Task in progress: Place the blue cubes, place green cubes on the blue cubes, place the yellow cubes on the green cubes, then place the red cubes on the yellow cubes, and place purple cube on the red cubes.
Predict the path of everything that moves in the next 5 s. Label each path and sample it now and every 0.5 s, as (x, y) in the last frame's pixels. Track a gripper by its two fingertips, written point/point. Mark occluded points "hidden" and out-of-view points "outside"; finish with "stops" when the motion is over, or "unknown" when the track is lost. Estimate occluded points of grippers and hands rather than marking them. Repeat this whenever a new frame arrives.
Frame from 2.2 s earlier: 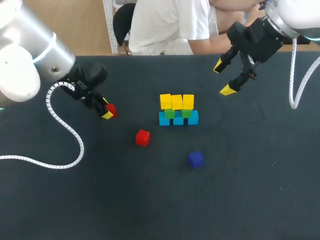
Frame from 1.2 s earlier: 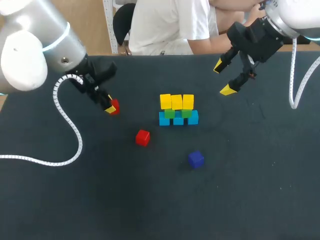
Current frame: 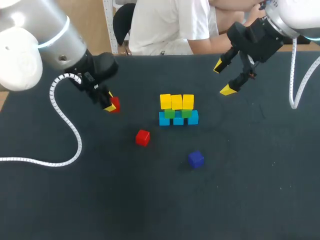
red cube: (114, 105) (128, 103) (141, 102) (146, 100) (152, 90) (154, 89) (156, 88) (159, 89) (167, 94) (174, 100) (176, 100)
robot's left gripper: (111, 101)/(112, 108) (126, 102)/(127, 110) (139, 97)/(139, 105) (145, 96)/(145, 105) (151, 85)/(150, 93) (152, 84)/(151, 93) (152, 84)/(151, 93) (156, 86)/(156, 94) (162, 94)/(163, 102) (172, 98)/(172, 105) (173, 94)/(173, 101)

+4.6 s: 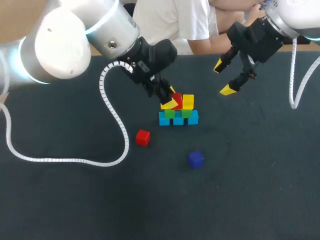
red cube: (176, 101) (176, 100) (176, 98) (175, 97) (174, 95) stops
robot's left gripper: (173, 97)/(174, 104) (172, 93)/(173, 100) (173, 94)/(174, 101) (172, 94)/(172, 100) (172, 92)/(172, 98) stops

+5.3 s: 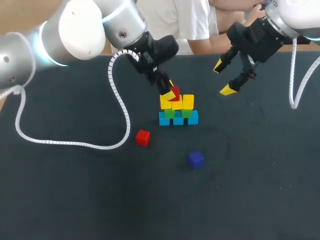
robot's left gripper: (172, 90)/(172, 96) (171, 90)/(172, 96) (172, 84)/(173, 101) (168, 76)/(169, 96) (164, 79)/(165, 103) (160, 82)/(160, 109) (149, 101)/(145, 129) (148, 119)/(141, 144) (143, 134)/(140, 158) (143, 135)/(141, 158) (142, 132)/(139, 153)

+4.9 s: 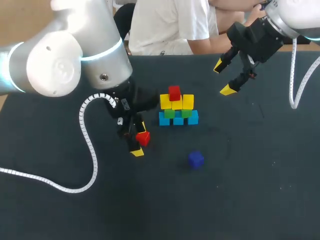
red cube: (143, 138) (143, 138) (143, 138) (143, 138) (143, 138) (143, 138) (143, 138) (143, 139) (142, 144) (146, 148) (161, 155)
robot's left gripper: (142, 132)/(140, 154) (142, 133)/(140, 154) (139, 127)/(138, 148) (135, 122)/(132, 143) (142, 123)/(138, 141) (141, 130)/(138, 149) (144, 127)/(140, 146) (142, 130)/(139, 149) (145, 139)/(143, 152) (143, 143)/(143, 150) (159, 151)/(161, 158)

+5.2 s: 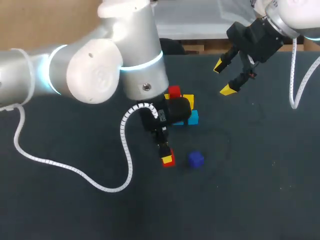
robot's left gripper: (165, 153)/(167, 160) (167, 159)/(169, 166) (166, 152)/(171, 168) (150, 139)/(158, 163) (137, 117)/(140, 143) (128, 94)/(129, 121) (119, 76)/(119, 100) (118, 76)/(116, 98) stops
robot's right gripper: (223, 93)/(217, 72) (223, 93)/(217, 72) (223, 93)/(217, 72) (223, 93)/(217, 72) (223, 93)/(217, 72) (223, 93)/(217, 72) (223, 93)/(217, 72) (223, 93)/(217, 72) (223, 93)/(217, 72) (234, 107)/(226, 86) (236, 134)/(227, 110)

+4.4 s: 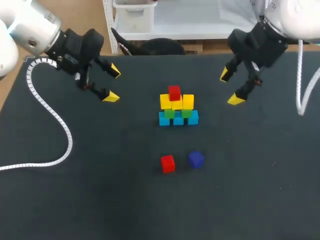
robot's right gripper: (230, 102)/(224, 80) (237, 132)/(229, 109) (238, 134)/(229, 110) (238, 134)/(229, 110) (242, 149)/(233, 125) (221, 178)/(205, 148) (203, 189)/(187, 160) (185, 187)/(173, 161) (187, 186)/(176, 159) (182, 180)/(171, 155) (180, 180)/(171, 155)

